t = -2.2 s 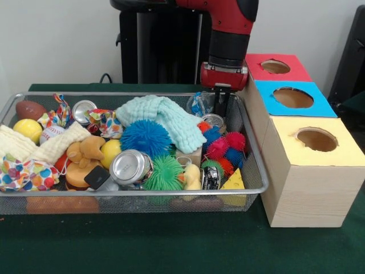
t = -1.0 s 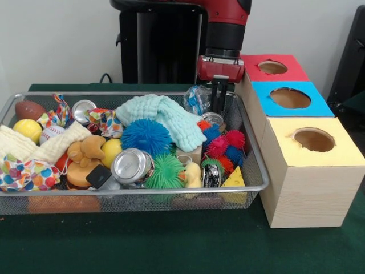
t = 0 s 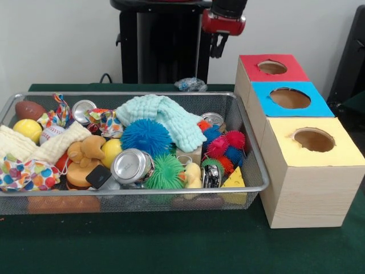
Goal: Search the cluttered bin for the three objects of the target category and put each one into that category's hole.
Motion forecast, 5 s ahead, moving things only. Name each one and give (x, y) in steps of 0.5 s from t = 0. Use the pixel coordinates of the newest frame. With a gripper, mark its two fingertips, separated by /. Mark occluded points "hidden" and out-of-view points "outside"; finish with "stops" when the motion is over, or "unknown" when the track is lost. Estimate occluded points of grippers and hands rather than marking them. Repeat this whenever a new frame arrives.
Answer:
gripper: (214, 57)/(214, 57) (219, 40)/(219, 40) (214, 41)/(214, 41) (203, 51)/(203, 51) (202, 46)/(202, 46) (206, 45)/(206, 45) (210, 44)/(210, 44) (212, 48)/(212, 48) (217, 49)/(209, 49) (219, 50)/(206, 51) (216, 60)/(203, 61)

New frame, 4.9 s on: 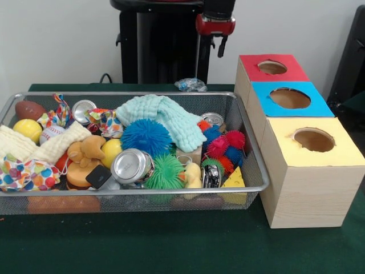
gripper: (217, 57)/(204, 57) (212, 71)/(199, 71) (207, 76)/(194, 76) (202, 72)/(189, 70) (203, 62)/(191, 58) (209, 61)/(197, 56) (215, 64)/(203, 59) (215, 69)/(203, 64) (214, 72)/(203, 66) (212, 73)/(202, 67) (211, 78)/(200, 71)

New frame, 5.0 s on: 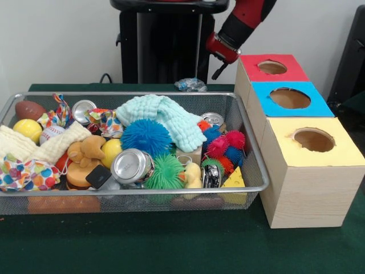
gripper: (211, 78)/(200, 71) (210, 83)/(199, 76) (210, 87)/(200, 80) (210, 90)/(200, 84) (207, 93)/(196, 86) (207, 95)/(196, 89) (209, 92)/(198, 86) (205, 78)/(193, 71) (204, 73)/(193, 66) (203, 71)/(192, 64) (201, 69)/(190, 62)

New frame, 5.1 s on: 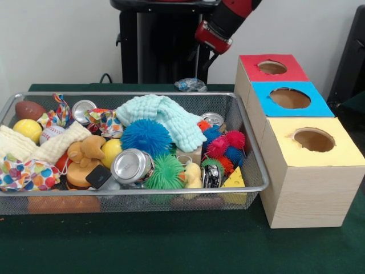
gripper: (201, 68)/(190, 61) (201, 66)/(190, 59) (201, 68)/(190, 61) (202, 72)/(191, 65) (206, 79)/(194, 72) (209, 83)/(197, 76) (208, 84)/(196, 77) (208, 84)/(196, 78) (203, 84)/(191, 78) stops

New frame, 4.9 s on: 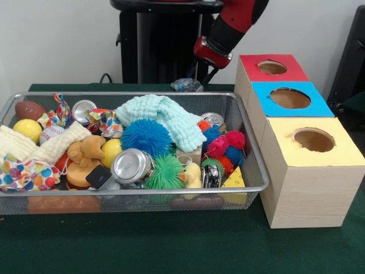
gripper: (201, 83)/(189, 77) (198, 82)/(186, 76) (196, 81)/(184, 75) (197, 85)/(185, 79) (198, 87)/(186, 80) (201, 85)/(190, 79) (199, 89)/(188, 82) (197, 92)/(186, 85) (193, 92)/(192, 91) (193, 94)/(192, 93) (199, 91)/(198, 90)

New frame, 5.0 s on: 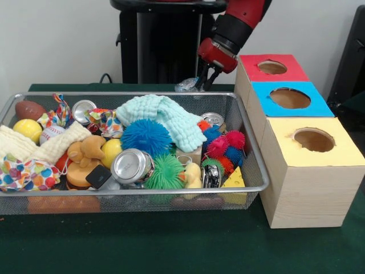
crushed clear plastic bottle: (190, 88) (197, 77) (197, 70) (197, 51) (200, 34) (217, 37) (231, 43) (238, 46) (245, 46) (232, 82) (229, 90)
gripper: (201, 90)/(200, 89) (209, 78)/(207, 77) (209, 70)/(208, 69) (208, 53)/(207, 52) (211, 34)/(209, 33) (227, 36)/(226, 35) (242, 44)/(240, 43) (247, 51)/(246, 50) (249, 51)/(249, 51) (256, 45)/(256, 45) (264, 23)/(264, 23)

